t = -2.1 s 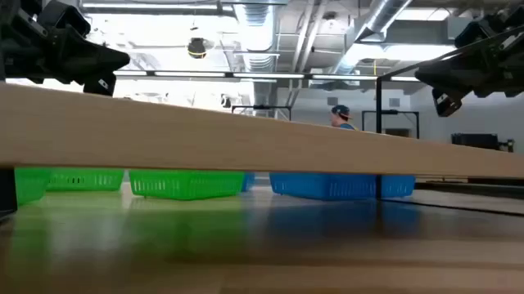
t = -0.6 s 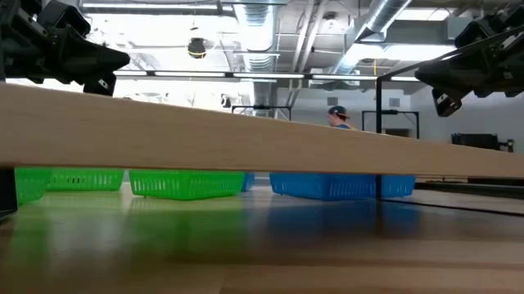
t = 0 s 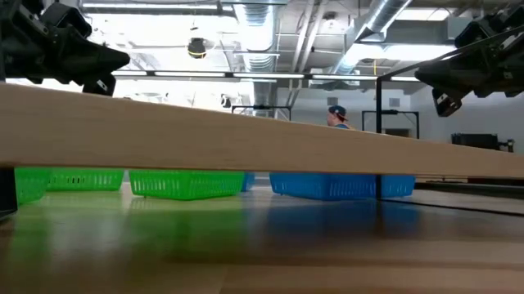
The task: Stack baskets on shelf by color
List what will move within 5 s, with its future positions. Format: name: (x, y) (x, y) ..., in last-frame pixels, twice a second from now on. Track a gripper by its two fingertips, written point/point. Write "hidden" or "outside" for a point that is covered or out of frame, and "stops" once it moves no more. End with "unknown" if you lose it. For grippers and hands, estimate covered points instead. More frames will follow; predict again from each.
left gripper: (129, 57)/(129, 61) (139, 50)/(139, 54) (138, 29)/(139, 35) outside (168, 25)/(165, 18) (166, 68)/(169, 64) (163, 111)/(173, 110) (160, 142)/(174, 142) (158, 154)/(172, 154) (161, 158)/(170, 158) (160, 153)/(172, 153)
right gripper: (415, 73)/(415, 77) (414, 73)/(414, 77) (413, 64)/(413, 70) (417, 38)/(416, 46) (419, 23)/(415, 31) (419, 25)/(415, 33) (419, 27)/(414, 34) (418, 29)/(414, 35) (418, 29)/(414, 35) (417, 32)/(413, 39) (417, 34)/(413, 41)

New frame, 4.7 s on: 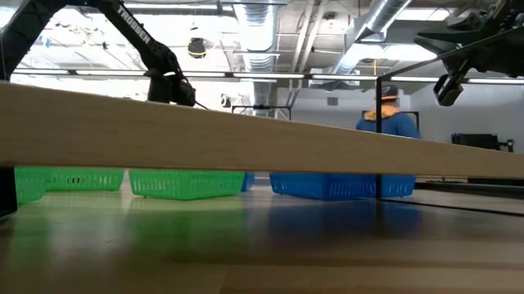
clear plastic bin: hidden hidden hidden hidden hidden hidden hidden (182, 103) (209, 48) (236, 9) (288, 3)
left gripper: (162, 158)/(169, 158) (159, 149)/(174, 149) (158, 144)/(174, 144) (157, 140)/(174, 140) (153, 149)/(170, 149) (154, 156)/(162, 156) (156, 129)/(160, 129) (163, 93)/(166, 93) (190, 41)/(193, 41) outside outside

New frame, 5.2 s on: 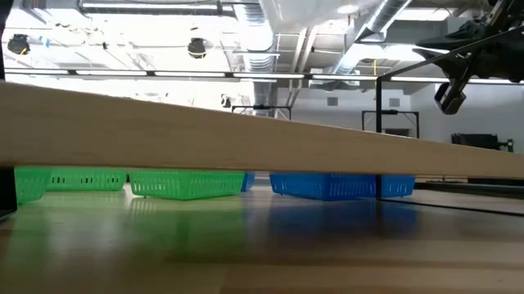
clear plastic bin: (315, 3) (358, 38) (400, 72) (426, 93) stops
blue plastic basket: (323, 183) (316, 183) (310, 182) stops
right gripper: (416, 44)/(412, 50) (417, 44)/(412, 51) (417, 45)/(413, 52) (417, 40)/(412, 48) (414, 27)/(410, 37) (416, 16)/(412, 30) (425, 12)/(421, 29) (444, 19)/(432, 32) (451, 30)/(434, 36) (457, 42)/(434, 47) (458, 51)/(437, 54)

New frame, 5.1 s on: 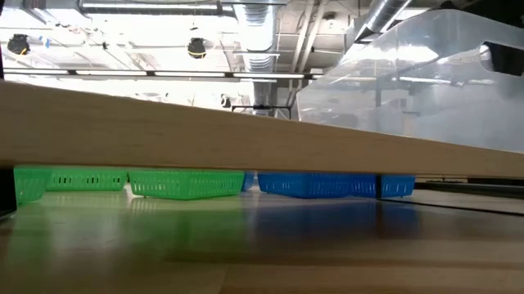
clear plastic bin: (426, 93) (430, 95) (435, 97) stops
left gripper: outside outside outside outside outside outside (257, 32)/(271, 22) (256, 89)/(266, 83) (261, 130)/(269, 127) (262, 143)/(273, 140) (264, 150)/(276, 147)

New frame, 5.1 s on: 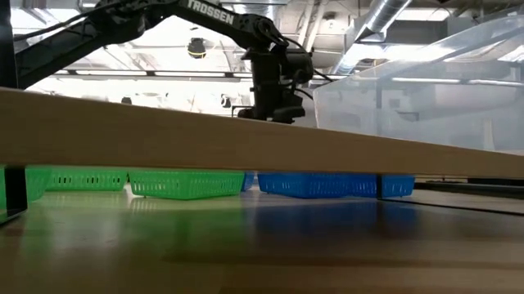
clear plastic bin: hidden hidden hidden (266, 121) (295, 58) (323, 9) (347, 14) (367, 21) (379, 27) (387, 30) (391, 34)
green plastic basket: (187, 180) (187, 180) (135, 182) (124, 183) stops
left gripper: (264, 151)/(277, 149) (268, 163)/(277, 162) (269, 166)/(272, 166) (264, 120)/(268, 120) outside outside outside outside outside outside outside
right gripper: outside outside outside outside outside (439, 4)/(451, 1) (444, 12)/(452, 6) (449, 16)/(456, 8) (463, 17)/(469, 9) (473, 18)/(478, 10) (475, 19)/(480, 11)

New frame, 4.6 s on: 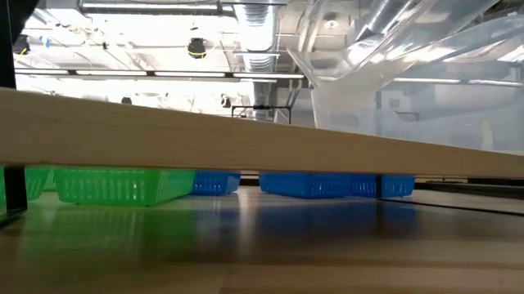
clear plastic bin: (438, 98) (436, 98) (429, 97) (423, 97) (413, 99) (407, 101) (405, 102) (403, 103) (400, 103) stops
clear plastic bin: (388, 31) (391, 34) (396, 44) (400, 50) (402, 57) (402, 62) (402, 65) (400, 70) (398, 77) (396, 84) (395, 87)
left gripper: outside outside (454, 0)/(458, 0) (459, 0)/(463, 0) (473, 5)/(477, 3) outside outside outside outside (296, 69)/(300, 65) (313, 74)/(318, 70)

